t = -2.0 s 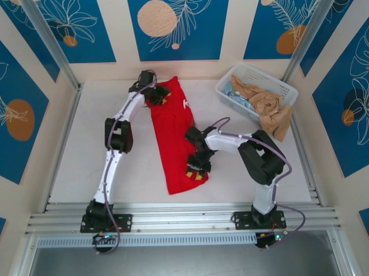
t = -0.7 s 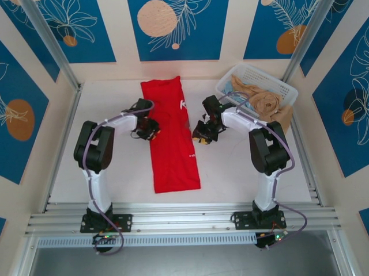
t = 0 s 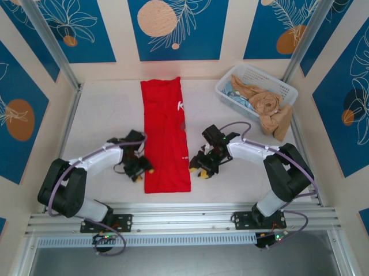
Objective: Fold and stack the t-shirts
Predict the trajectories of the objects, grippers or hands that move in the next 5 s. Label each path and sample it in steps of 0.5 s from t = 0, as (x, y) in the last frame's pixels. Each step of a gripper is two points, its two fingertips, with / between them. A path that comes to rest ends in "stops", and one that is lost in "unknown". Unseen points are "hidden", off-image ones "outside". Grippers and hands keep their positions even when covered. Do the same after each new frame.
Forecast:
red t-shirt: (165, 137) (165, 137) (165, 138) (164, 136) (164, 125) (164, 120) (164, 117) (164, 117) (163, 117) (162, 118) (162, 121)
robot's left gripper: (142, 178)/(151, 172) (144, 191)/(149, 188) (149, 191)/(149, 191) (150, 184)/(150, 184) (150, 151)/(150, 151) (147, 129)/(147, 129) (143, 124)/(150, 116) (141, 154)/(148, 145) (147, 153)/(149, 151) (147, 152)/(147, 152) (141, 164)/(148, 153)
robot's right gripper: (191, 171)/(199, 175) (186, 183)/(194, 187) (184, 185)/(184, 185) (186, 182)/(186, 182) (183, 148)/(183, 148) (181, 124)/(181, 124) (180, 111)/(186, 117) (189, 133)/(196, 139) (183, 143)/(190, 149) (183, 146)/(183, 146) (183, 151)/(183, 151)

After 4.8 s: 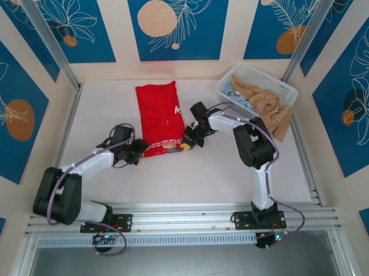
red t-shirt: (161, 119) (164, 125) (167, 130) (170, 136) (172, 143) (174, 151) (174, 147) (172, 136) (172, 131) (175, 128) (175, 128)
robot's left gripper: (143, 157)/(148, 149) (144, 168)/(149, 159) (152, 164)/(152, 164) (146, 172)/(146, 172) (146, 193)/(154, 183) (155, 196)/(163, 188) (161, 187)/(161, 187) (157, 156)/(157, 156) (154, 125)/(154, 125) (149, 113)/(155, 105) (167, 122)/(169, 118)
robot's right gripper: (182, 147)/(182, 147) (185, 157)/(185, 157) (186, 157)/(186, 157) (189, 167)/(189, 167) (193, 179)/(193, 179) (193, 181)/(193, 181) (195, 182)/(195, 182) (189, 153)/(190, 153) (185, 116)/(185, 116) (189, 92)/(200, 103) (193, 113)/(194, 113)

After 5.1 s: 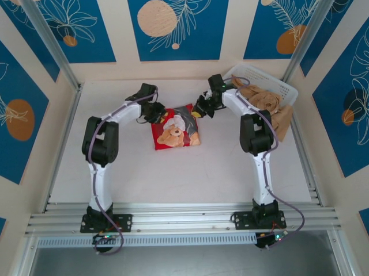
red t-shirt: (175, 128) (169, 126) (168, 125) (168, 125) (153, 118) (134, 110) (115, 101) (110, 99) stops
robot's left gripper: (164, 119)/(166, 116) (151, 118)/(152, 115) (154, 120)/(159, 113) (180, 145)/(183, 136) (176, 139)/(176, 135) (134, 125)/(134, 122) (116, 116)/(117, 111) (116, 107)/(118, 99) (102, 104)/(113, 87) (91, 143)/(112, 135) (102, 141)/(122, 138)
robot's right gripper: (192, 114)/(192, 115) (189, 118)/(189, 118) (194, 105)/(196, 107) (209, 115)/(213, 121) (215, 116)/(219, 123) (216, 118)/(220, 124) (215, 119)/(218, 125) (211, 114)/(215, 120) (219, 107)/(230, 119) (236, 124)/(256, 129) (239, 137)/(258, 139)

